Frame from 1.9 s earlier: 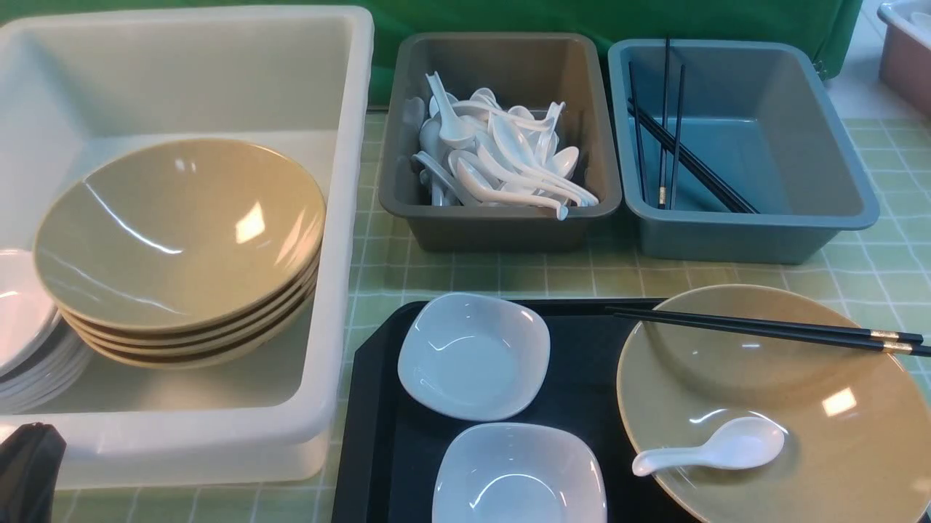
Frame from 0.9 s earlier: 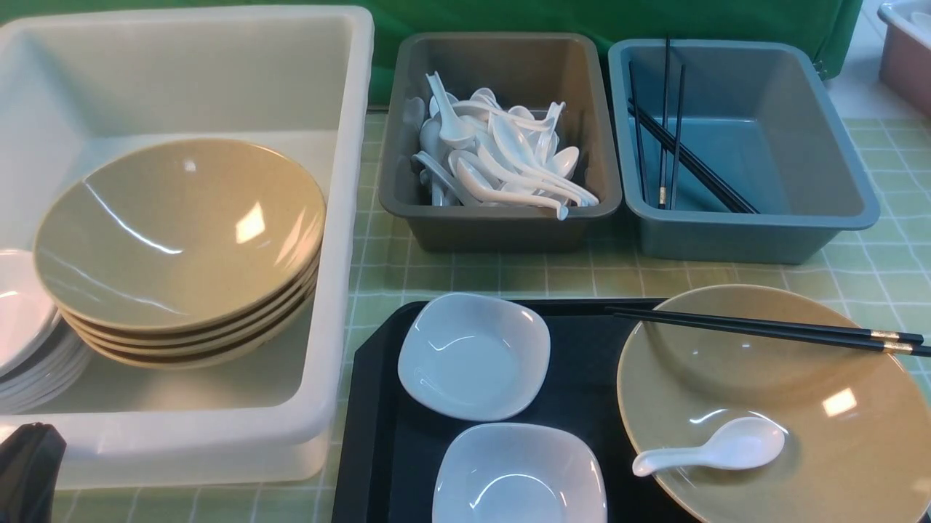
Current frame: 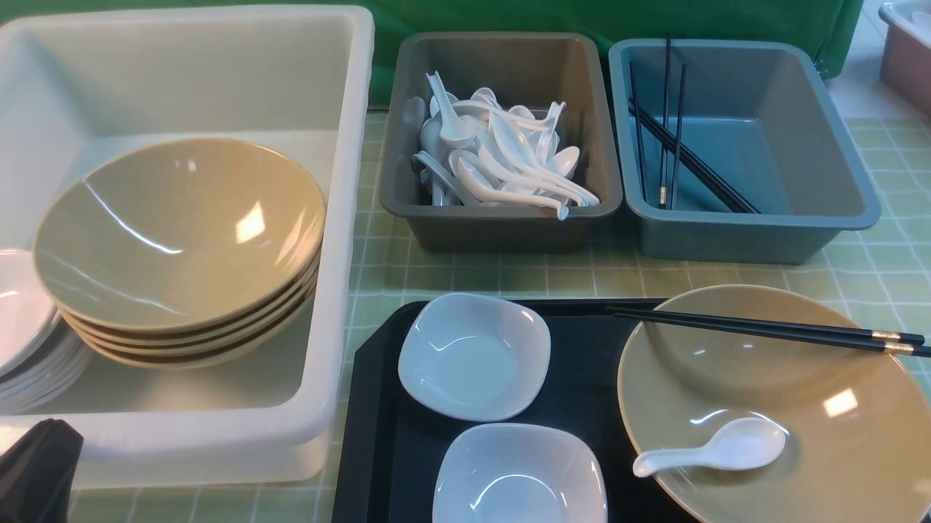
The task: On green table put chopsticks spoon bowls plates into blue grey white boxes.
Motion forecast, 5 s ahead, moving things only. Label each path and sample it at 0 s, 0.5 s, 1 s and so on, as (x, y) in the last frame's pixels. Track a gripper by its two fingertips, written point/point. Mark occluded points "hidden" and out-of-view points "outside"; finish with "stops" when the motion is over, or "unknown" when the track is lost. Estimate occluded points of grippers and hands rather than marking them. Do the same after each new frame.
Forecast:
pair of black chopsticks: (774, 330) (774, 330) (774, 330) (774, 330) (774, 330) (771, 311) (759, 218) (742, 134) (707, 103) (678, 145) (678, 145)
robot's left gripper: (77, 441)/(77, 441) outside outside (122, 180)/(122, 180) (414, 295)/(414, 295) (442, 323)/(442, 323) (442, 328)/(442, 328) (454, 209)/(455, 209) (478, 215)/(478, 215) (481, 266)/(481, 266) (492, 416)/(492, 417)
robot's right gripper: outside outside outside outside (806, 303)/(833, 273) (764, 346)/(767, 292) (778, 301)/(779, 288) (721, 102)/(732, 97) (704, 108)/(715, 109) (715, 87)/(767, 86) (757, 274)/(769, 215)

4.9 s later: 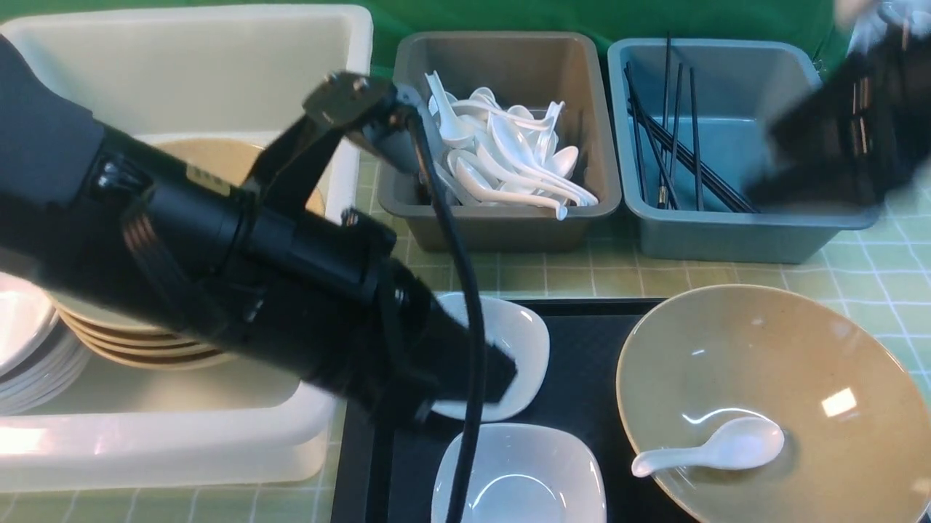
white soup spoon: (722, 447) (722, 447) (708, 428) (667, 363) (608, 267) (549, 172) (525, 134) (525, 134) (525, 134) (525, 134) hidden
large tan bowl: (781, 414) (781, 414) (781, 414) (781, 414) (781, 414) (781, 414) (781, 414) (781, 414) (781, 414) (735, 399) (561, 170)
robot's left gripper: (496, 387)/(497, 388) (444, 450)/(445, 451) (427, 433)/(427, 433) (414, 360)/(414, 360) (380, 181)/(380, 181) (392, 150)/(393, 150) (464, 199)/(466, 200) (570, 276)/(623, 298) (606, 333)/(662, 360) (653, 354)/(655, 355) (485, 83)/(487, 83)
robot's right gripper: (756, 193)/(781, 147) (713, 434)/(694, 360) (692, 444)/(682, 411) (664, 290)/(663, 273) (535, 4)/outside (503, 50)/(543, 40) (718, 37)/(745, 19) outside outside outside (875, 264)/(877, 260)

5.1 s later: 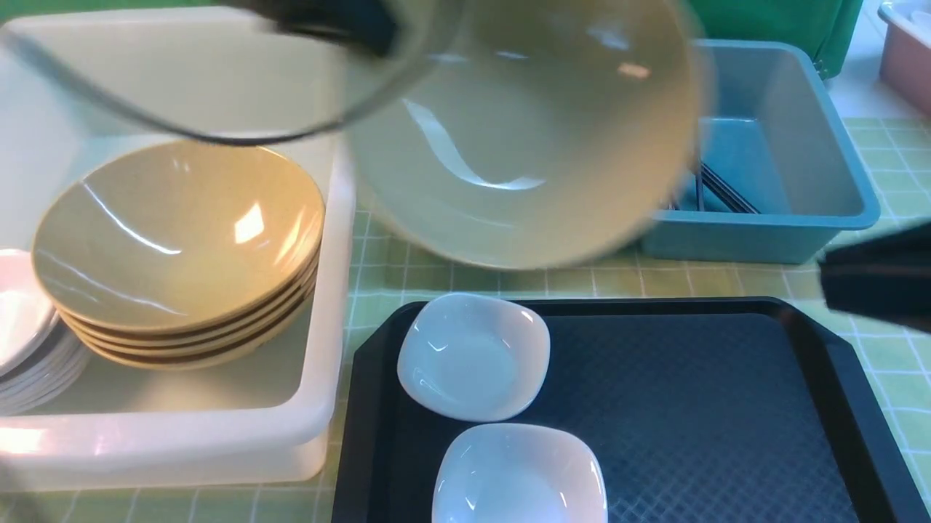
large tan bowl: (521, 113) (365, 158) (209, 202) (154, 221) (167, 223) (175, 224) stops
robot's left gripper: (385, 49)/(387, 49) (24, 193)/(26, 192) (34, 244)/(36, 242) (37, 272)/(73, 246) outside/(6, 212) (154, 164)/(202, 172) (354, 289)/(393, 301) (409, 236)/(474, 264) (328, 284)/(329, 285) (310, 316)/(310, 316) (311, 315)/(311, 315)
robot's right gripper: (841, 226)/(842, 223) (572, 264)/(573, 258) (523, 273)/(524, 266) (522, 244)/(524, 237) (522, 261)/(524, 253) (574, 229)/(597, 216) (598, 268)/(611, 249) (666, 274)/(667, 272) (565, 312)/(592, 308) (540, 346)/(570, 347) (530, 348)/(551, 350)

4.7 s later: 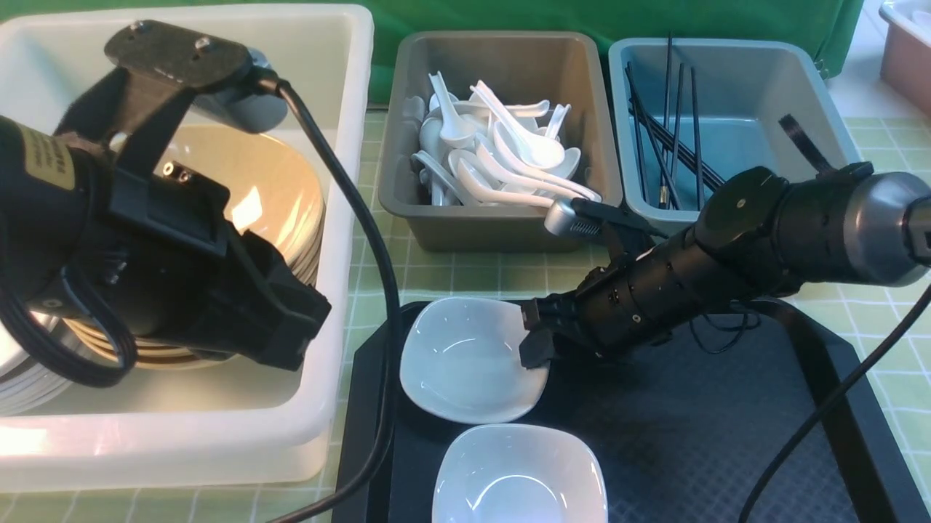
small white square dish: (474, 359) (486, 366) (602, 379) (676, 445) (682, 445) (676, 423) (681, 429) (681, 429) (681, 429) (676, 419) (669, 407)
robot's left gripper: (311, 316)/(311, 316) (310, 315)/(310, 315) (311, 312)/(311, 313) (325, 271)/(326, 271) (339, 260)/(339, 260) (343, 262)/(343, 262) (374, 289)/(375, 290) (384, 293)/(434, 321) (552, 326)/(615, 361) (615, 393)/(656, 407) (632, 380)/(634, 381)
robot's right gripper: (535, 344)/(566, 349) (547, 345)/(553, 345) (657, 345)/(661, 345) (740, 415)/(744, 415) (748, 423)/(755, 424) (742, 392)/(750, 392) (732, 402)/(764, 404) (735, 351)/(789, 340) (883, 323)/outside (898, 338)/outside (915, 339)/outside

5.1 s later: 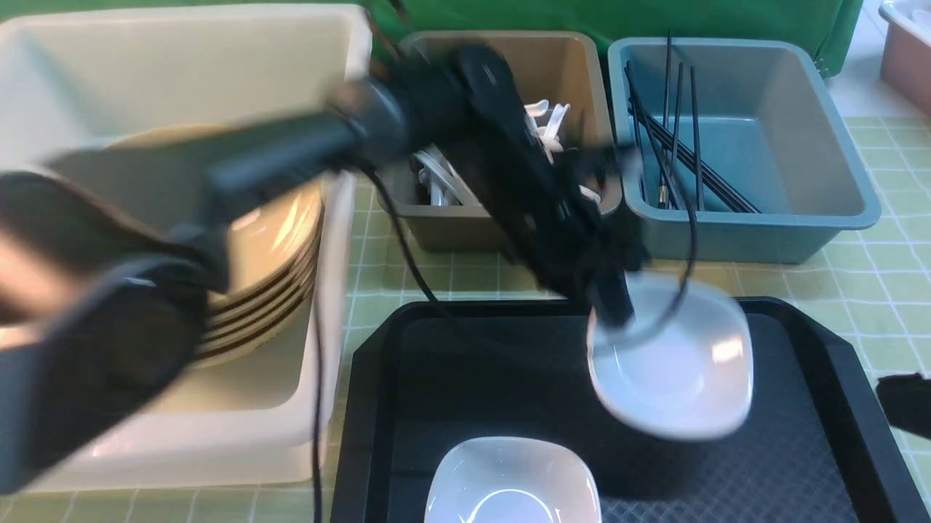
small white square dish: (669, 356) (310, 65) hidden hidden (6, 309) (6, 309) (6, 309) hidden hidden hidden (6, 309)
small white square dish: (514, 501) (514, 501) (514, 501) (514, 501) (514, 501) (514, 501) (514, 501) (514, 501) (514, 501) (511, 477) (503, 417)
robot's left gripper: (627, 334)/(628, 334) (235, 47)/(237, 47) outside outside outside outside (303, 214)/(361, 236) (519, 384)/(551, 430) (510, 423)/(528, 470) (499, 483)/(506, 508) (478, 371)/(479, 373)
robot's right gripper: (901, 347)/outside (747, 172)/(748, 168) (563, 264)/(565, 261) (563, 263)/(563, 259) (562, 264)/(564, 258) (565, 285)/(567, 278) (651, 165)/(654, 157) (736, 244)/(739, 232) (736, 286)/(738, 270) (736, 284)/(738, 265) (735, 269)/(738, 248)

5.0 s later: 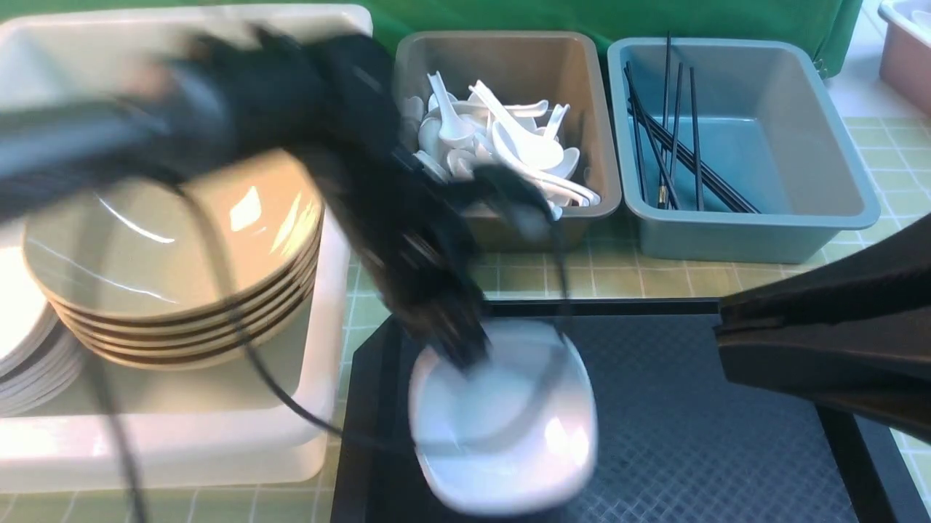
small white square dish: (503, 417) (17, 171) (0, 276) (1, 285) (2, 293) (3, 302) stops
robot's left gripper: (478, 371)/(479, 373) outside outside outside outside outside (105, 174)/(181, 178) (264, 298)/(264, 298) outside outside (192, 487)/(192, 487)
robot's right gripper: (735, 269)/(738, 248) (598, 246)/(603, 226) (546, 234)/(549, 211) (545, 236)/(549, 210) (545, 237)/(549, 210) (545, 238)/(549, 209) (644, 157)/(659, 137) (867, 304)/(871, 303) outside outside outside

